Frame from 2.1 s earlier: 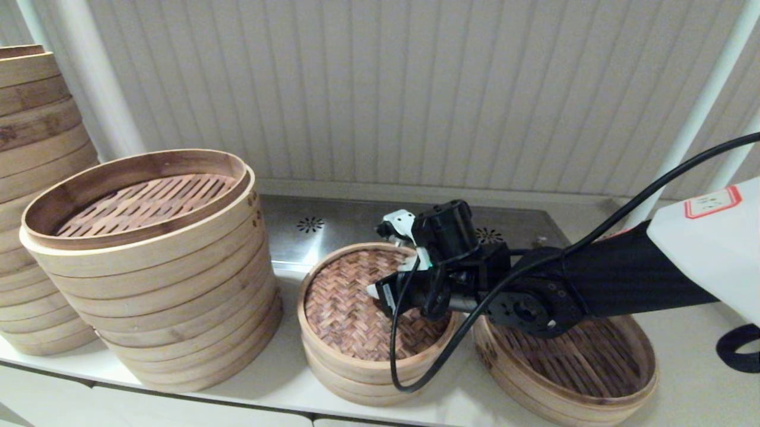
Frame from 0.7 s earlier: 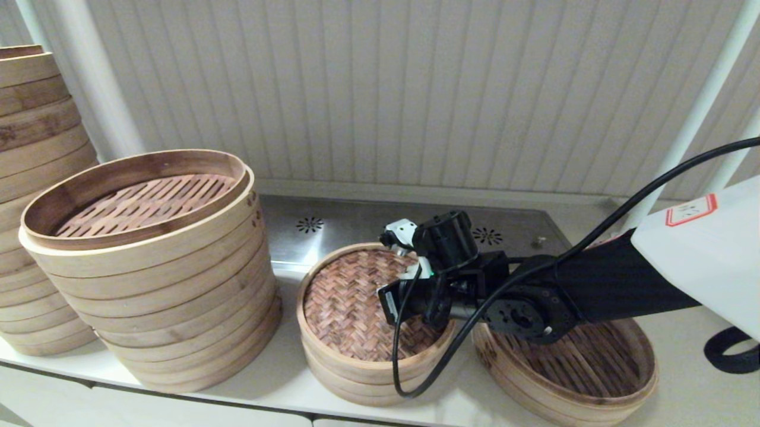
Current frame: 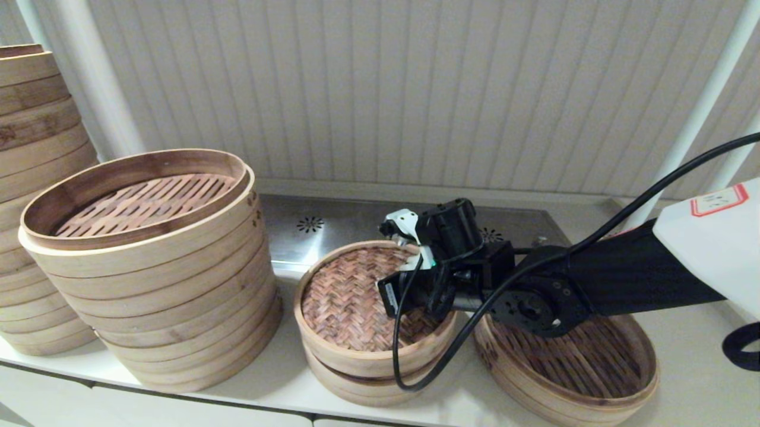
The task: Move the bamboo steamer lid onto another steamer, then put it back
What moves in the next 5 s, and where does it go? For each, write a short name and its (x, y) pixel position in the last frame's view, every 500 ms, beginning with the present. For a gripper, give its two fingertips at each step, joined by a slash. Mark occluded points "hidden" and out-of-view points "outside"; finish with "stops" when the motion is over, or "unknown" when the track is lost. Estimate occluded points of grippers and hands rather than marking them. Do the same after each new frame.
robot's right gripper: (378, 282)/(379, 281) (380, 274)/(382, 274) (383, 268)/(384, 267) (386, 271)/(388, 270) (386, 284)/(388, 283) (387, 290)/(389, 289) (371, 294)/(400, 279) (362, 291)/(401, 271) (360, 296)/(403, 274) (370, 295)/(395, 281) (382, 289)/(383, 288)

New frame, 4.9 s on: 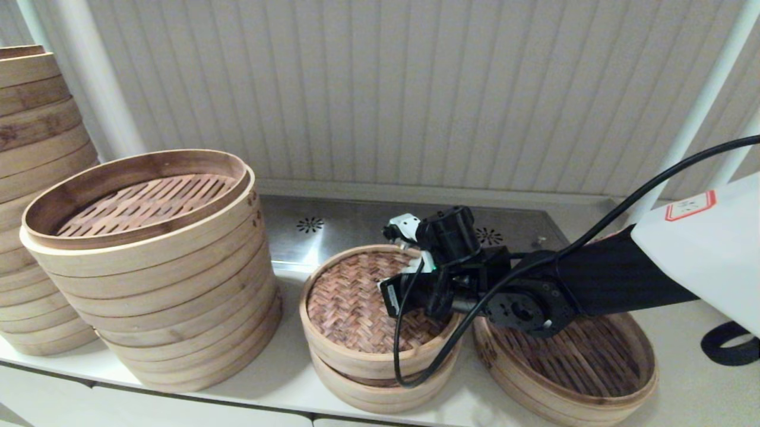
woven bamboo steamer lid: (381, 311) (381, 311) (381, 307) (381, 301) (381, 291) (380, 282) (408, 268) (471, 262) (548, 283) (575, 292) (592, 305)
robot's right gripper: (382, 289)/(384, 288) (382, 285)/(384, 284) (382, 277)/(383, 276) (380, 270)/(382, 269) (378, 263)/(380, 262) (379, 251)/(381, 250) (405, 235)/(408, 235) (467, 226)/(469, 226) (541, 249)/(543, 249) (569, 259)/(572, 259) (586, 269)/(589, 269)

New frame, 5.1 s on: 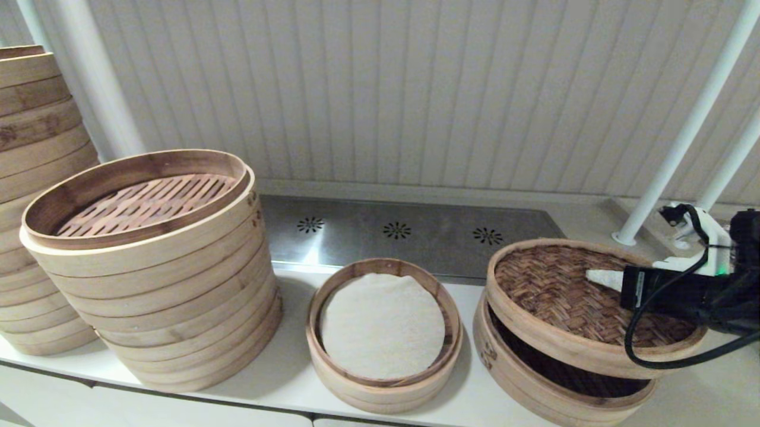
woven bamboo steamer lid: (595, 308) (592, 306) (588, 320) (585, 329) (581, 329) (577, 326) (578, 327) (585, 331) (587, 335) (586, 339) (584, 343)
robot's right gripper: (587, 273)/(589, 273) (585, 272)/(587, 272) (584, 291)/(586, 291) (582, 300)/(584, 300) (579, 301)/(581, 301) (573, 293)/(575, 293) (576, 303)/(578, 303) (581, 301)/(583, 301) (583, 301)/(585, 301) (583, 318)/(586, 318) (580, 322)/(582, 322)

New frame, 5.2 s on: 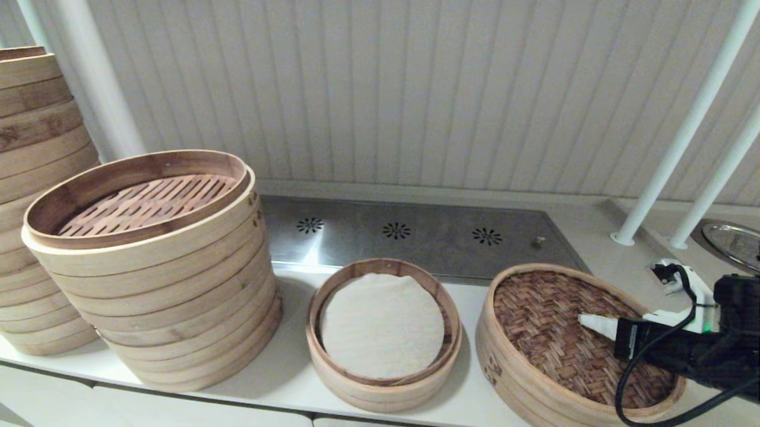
robot's right gripper: (578, 321)/(579, 321) (573, 314)/(575, 314) (572, 309)/(579, 309) (569, 295)/(600, 295) (651, 282)/(659, 282) (728, 381)/(730, 380) outside outside outside stops

